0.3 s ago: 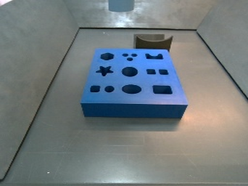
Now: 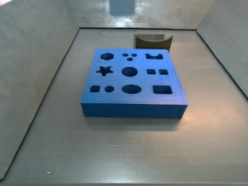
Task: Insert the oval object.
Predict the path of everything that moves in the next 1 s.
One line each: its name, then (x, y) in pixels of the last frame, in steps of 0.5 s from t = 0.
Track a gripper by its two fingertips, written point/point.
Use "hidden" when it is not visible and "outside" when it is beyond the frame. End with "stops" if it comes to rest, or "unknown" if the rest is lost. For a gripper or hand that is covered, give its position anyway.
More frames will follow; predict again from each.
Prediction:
gray-blue oval peg: (122, 7) (136, 30) (133, 57)
robot gripper: outside (121, 28)/(151, 29) (119, 56)/(146, 57)

